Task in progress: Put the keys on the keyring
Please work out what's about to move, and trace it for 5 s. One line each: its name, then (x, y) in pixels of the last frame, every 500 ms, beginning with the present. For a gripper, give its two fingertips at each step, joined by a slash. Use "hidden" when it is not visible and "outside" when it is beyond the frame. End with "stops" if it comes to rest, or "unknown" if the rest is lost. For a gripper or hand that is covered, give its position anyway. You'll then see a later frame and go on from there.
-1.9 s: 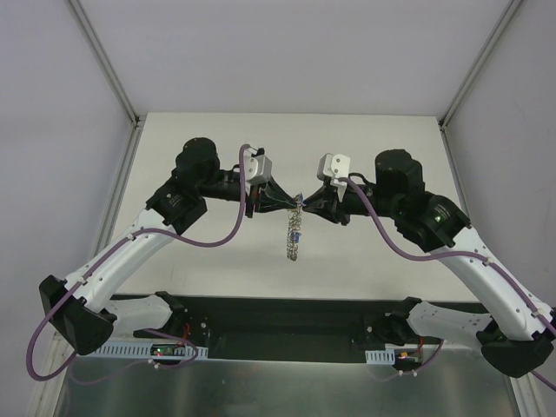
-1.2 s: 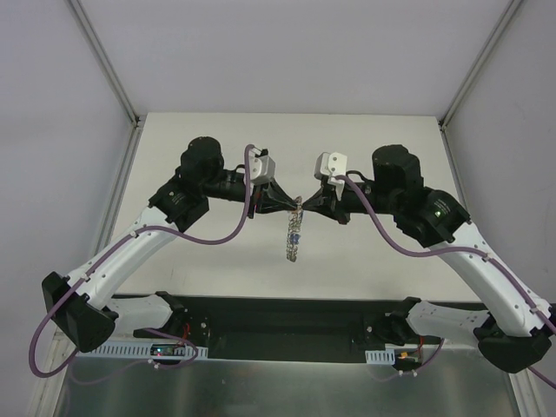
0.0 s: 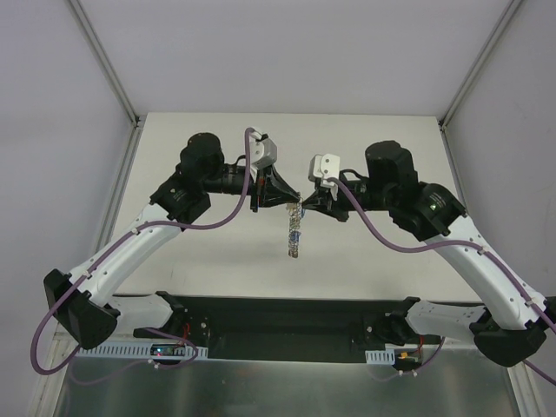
metal disc with keyrings: (295, 225) (295, 221) (299, 226) (300, 231) (300, 236) (302, 244) (299, 245) (298, 244) (299, 241) (300, 237) (296, 232)
key with blue tag: (303, 213) (301, 207) (303, 208) (310, 215) (315, 221) (315, 223) (315, 225) (314, 227) (311, 226) (307, 222) (303, 218)
key with blue tag: (295, 236) (292, 229) (295, 233) (304, 241) (304, 245) (295, 249) (299, 249) (303, 253) (300, 251) (294, 244) (292, 241)
key with yellow tag: (291, 208) (289, 205) (289, 208) hidden hidden (297, 228) hidden (316, 246) (306, 236) (291, 222) (287, 218)
robot's left gripper: (301, 196)/(301, 197) (300, 194)/(300, 194) (297, 193)/(297, 194) (292, 191)/(293, 197) (300, 197)/(299, 214) (304, 212)/(303, 218) (305, 215)/(303, 221) (305, 219)/(304, 224) (304, 223)/(303, 223) (300, 211)/(300, 212) (301, 204)/(301, 205)
robot's right gripper: (303, 205)/(303, 205) (302, 202)/(302, 202) (302, 199)/(302, 199) (305, 204)/(305, 204) (307, 212)/(307, 212) (306, 216)/(306, 216) (305, 217)/(305, 217) (304, 218)/(304, 218) (304, 217)/(304, 217) (310, 213)/(310, 213) (303, 211)/(303, 211)

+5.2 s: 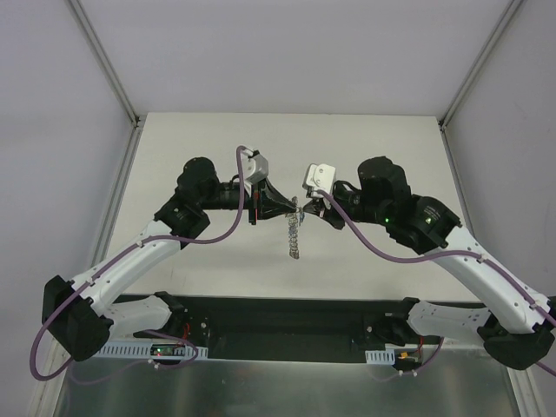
metal disc with keyrings: (294, 228) (315, 272) (318, 273) (319, 273) (316, 271) (299, 257) (290, 251) (289, 251) (287, 252) stops
key with blue tag: (301, 217) (351, 270) (351, 274) (350, 276) (345, 276) (324, 267) (314, 261) (318, 258) (324, 252) stops
key with blue tag: (293, 237) (283, 256) (284, 256) hidden hidden (264, 244) (255, 242) (253, 242) stops
key with yellow tag: (288, 215) (339, 252) (347, 257) (344, 256) (340, 255) (326, 247) (313, 236) hidden (313, 238) (310, 237) (304, 234)
robot's left gripper: (297, 206)/(297, 207) (293, 205)/(293, 214) (293, 211)/(296, 226) (308, 258)/(313, 275) (301, 261)/(308, 276) (280, 240)/(291, 252) (273, 237)/(285, 249) (272, 238)/(284, 250) (267, 242)/(280, 254) (279, 232)/(291, 246) (284, 253)/(293, 266)
robot's right gripper: (304, 208)/(304, 208) (303, 201)/(303, 201) (330, 233)/(334, 229) (348, 267)/(360, 265) (347, 271)/(357, 270) (339, 269)/(348, 268) (310, 255)/(327, 251) (319, 256)/(332, 253) (327, 243)/(339, 240) (315, 237)/(315, 237) (306, 227)/(307, 227)

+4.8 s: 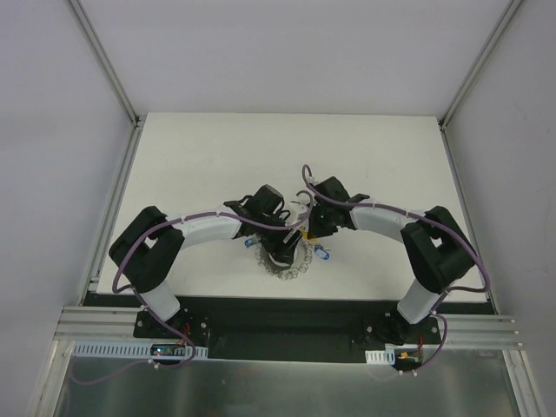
metal disc with keyrings: (284, 252) (283, 249) (283, 248) (283, 248) (283, 248) (287, 245) (292, 242) (294, 239) (284, 233) (292, 221) (293, 219)
key with blue tag: (322, 253) (319, 251) (318, 250) (318, 250) (318, 250) (306, 246) (293, 242) (280, 238) (269, 237) (296, 226) hidden
key with blue tag: (250, 242) (250, 242) (250, 242) (250, 242) (250, 242) (259, 240) (269, 238) (275, 237) (262, 240) hidden hidden
key with yellow tag: (304, 234) hidden hidden hidden hidden hidden hidden (307, 220) hidden hidden hidden
robot's left gripper: (284, 248)/(294, 261) (282, 255)/(291, 269) (299, 228)/(304, 235) (309, 233)/(312, 239) (309, 237)/(312, 244) (309, 238)/(310, 239) (304, 235)/(304, 236) (299, 220)/(299, 221) (294, 212)/(295, 213) (294, 199)/(295, 199) (296, 196)/(296, 196)
robot's right gripper: (309, 236)/(309, 236) (304, 210)/(308, 210) (338, 211)/(356, 212) (363, 225)/(387, 228) (368, 230)/(392, 233) (368, 230)/(392, 233) (358, 232)/(381, 232) (329, 221)/(345, 210) (306, 218)/(323, 204) (294, 220)/(317, 205) (298, 218)/(301, 216)

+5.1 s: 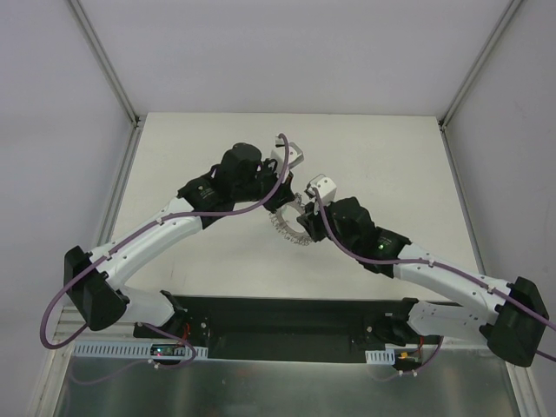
metal disc with keyrings: (294, 219) (298, 219) (302, 219) (304, 221) (306, 225) (310, 233) (315, 240) stops
key with blue tag: hidden hidden hidden hidden hidden hidden (316, 250) (328, 253) (334, 257) (329, 256) (325, 254)
key with yellow tag: hidden hidden hidden hidden hidden hidden (288, 252) hidden (296, 240) (291, 238) (292, 237)
key with green tag: hidden hidden hidden (297, 238) hidden hidden (305, 258) (314, 259) (315, 256) (311, 255) (309, 250)
robot's left gripper: (295, 195)/(296, 196) (284, 179)/(294, 190) (292, 189)/(299, 197) (300, 197)/(305, 205) (296, 198)/(302, 205) (251, 204)/(262, 211) (256, 213)/(267, 217) (281, 214)/(290, 218) (289, 214)/(297, 217) (293, 216)/(302, 220) (294, 212)/(303, 217)
robot's right gripper: (299, 217)/(300, 216) (303, 218)/(304, 217) (303, 218)/(304, 216) (304, 221)/(305, 219) (306, 223)/(307, 222) (297, 229)/(297, 228) (314, 234)/(315, 232) (320, 235)/(320, 234) (323, 234)/(324, 232) (320, 233)/(320, 231) (317, 230)/(318, 228)

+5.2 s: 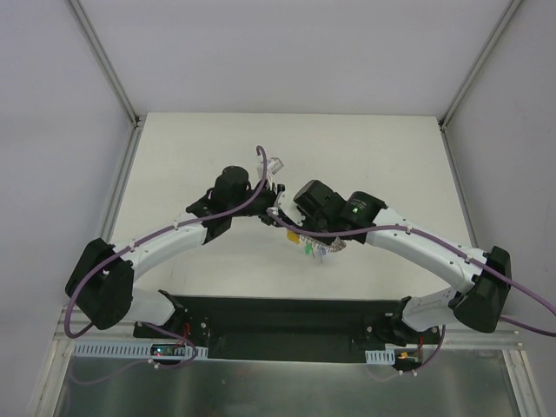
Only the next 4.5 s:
metal disc with keyrings: (318, 238) (317, 237) (318, 235) (316, 231) (313, 233) (309, 234) (306, 235) (295, 225) (296, 233) (298, 237)
key with blue tag: (323, 253) (325, 249) (325, 248) (326, 248) (318, 248) (310, 249) (302, 250) hidden (280, 242) (294, 250)
key with blue tag: hidden hidden hidden hidden hidden hidden (300, 249) hidden (280, 243) (294, 250)
key with yellow tag: (293, 236) (291, 234) (292, 231) (293, 224) (289, 225) (286, 226) (282, 228) hidden hidden (290, 218)
key with green tag: (308, 248) (306, 249) (308, 245) (309, 243) (302, 244) (295, 244) (288, 245) hidden (270, 230) hidden
robot's left gripper: (298, 216)/(304, 219) (300, 218)/(301, 218) (299, 215)/(302, 216) (301, 213)/(303, 214) (301, 212)/(301, 212) (296, 205)/(297, 206) (296, 211)/(297, 211) (300, 208)/(300, 209) (301, 209)/(301, 210) (294, 200)/(297, 210)
robot's right gripper: (319, 231)/(320, 230) (319, 231)/(319, 229) (319, 228)/(320, 226) (320, 226)/(321, 225) (319, 226)/(320, 224) (310, 224)/(321, 211) (314, 212)/(318, 204) (305, 209)/(307, 201) (301, 211)/(301, 210) (299, 213)/(299, 213)

